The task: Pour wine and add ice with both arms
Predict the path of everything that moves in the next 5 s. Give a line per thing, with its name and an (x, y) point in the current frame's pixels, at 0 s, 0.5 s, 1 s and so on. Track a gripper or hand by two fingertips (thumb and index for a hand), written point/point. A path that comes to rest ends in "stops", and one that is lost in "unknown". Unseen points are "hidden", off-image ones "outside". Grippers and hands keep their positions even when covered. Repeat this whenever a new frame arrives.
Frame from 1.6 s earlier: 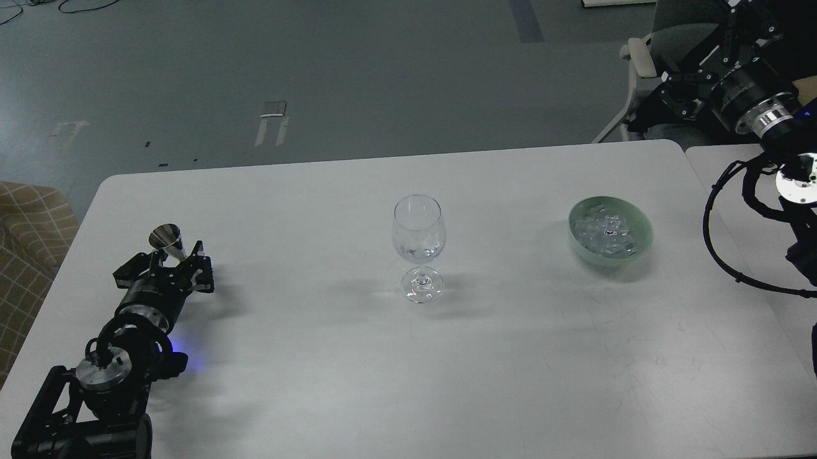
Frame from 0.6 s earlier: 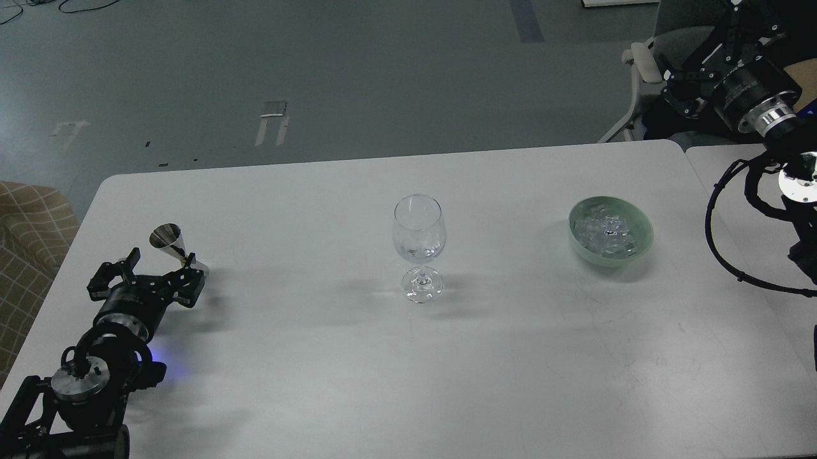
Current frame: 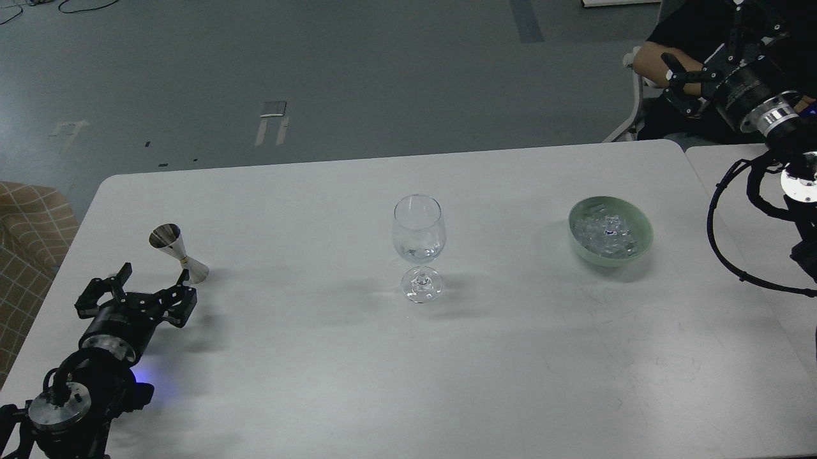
human hand: outside outside (760, 226)/(775, 238) (771, 231)/(789, 247) outside outside outside outside outside outside outside
robot's left gripper: (131, 267)/(184, 273) (52, 284)/(117, 291) outside/(34, 194) (80, 49)/(132, 107) (198, 67)/(232, 122) (217, 78)/(250, 131) (227, 81)/(259, 134) stops
robot's right gripper: outside/(667, 51) outside/(679, 47) outside/(695, 34) (749, 8)/(726, 70) (730, 77)/(769, 98) (693, 171)/(747, 157) (623, 210)/(662, 197) (616, 214)/(654, 204) (604, 222)/(640, 214) (595, 227)/(628, 220) (594, 225)/(625, 219)

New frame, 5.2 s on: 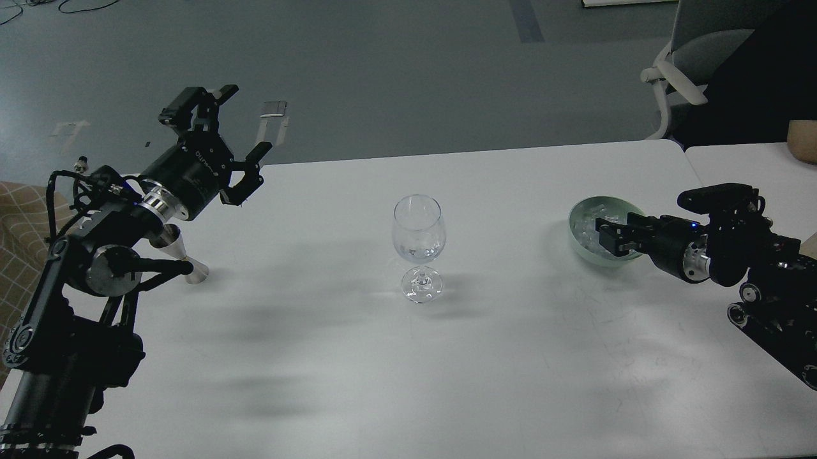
clear ice cube: (605, 226) (605, 226) (605, 226) (605, 226) (605, 226) (606, 223) (606, 220) (608, 202) (584, 128) (474, 99) (439, 107)
robot's right gripper: (597, 224)/(625, 219) (598, 225)/(626, 220) (597, 221)/(623, 216) (595, 220)/(622, 216) (595, 221)/(620, 217) (596, 223)/(617, 219) (605, 222)/(608, 222) (607, 212)/(607, 212) (579, 129)/(579, 129) (473, 102)/(473, 102) (430, 111)/(430, 111)

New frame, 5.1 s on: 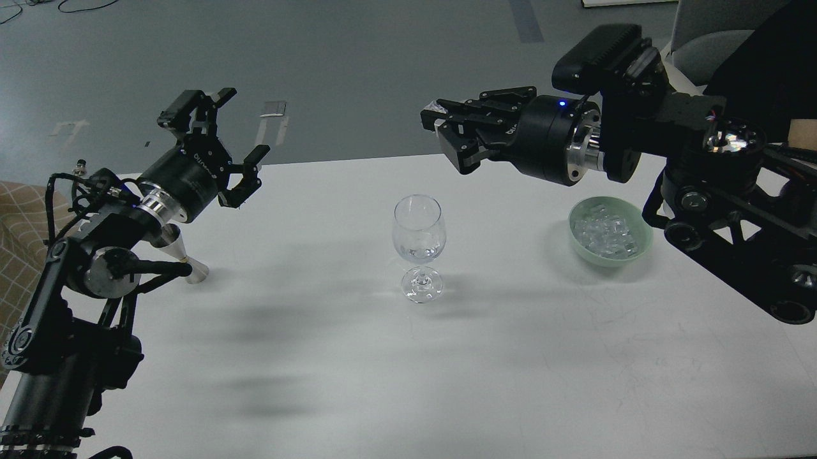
clear ice cube: (434, 108) (427, 156) (416, 186) (419, 187) (421, 186) (420, 244) stops
robot's left gripper: (225, 88)/(258, 140) (226, 88)/(258, 140) (225, 89)/(258, 141) (225, 88)/(257, 140) (224, 88)/(257, 140) (224, 88)/(256, 140) (223, 88)/(256, 139) (221, 89)/(254, 140) (196, 75)/(237, 123) (180, 53)/(230, 95) (196, 42)/(248, 82)
robot's right gripper: (430, 115)/(430, 114) (421, 166)/(422, 165) (410, 191)/(412, 189) (411, 194)/(417, 189) (409, 198)/(425, 184) (408, 199)/(427, 183) (425, 74)/(460, 54) outside outside outside outside/(575, 15)

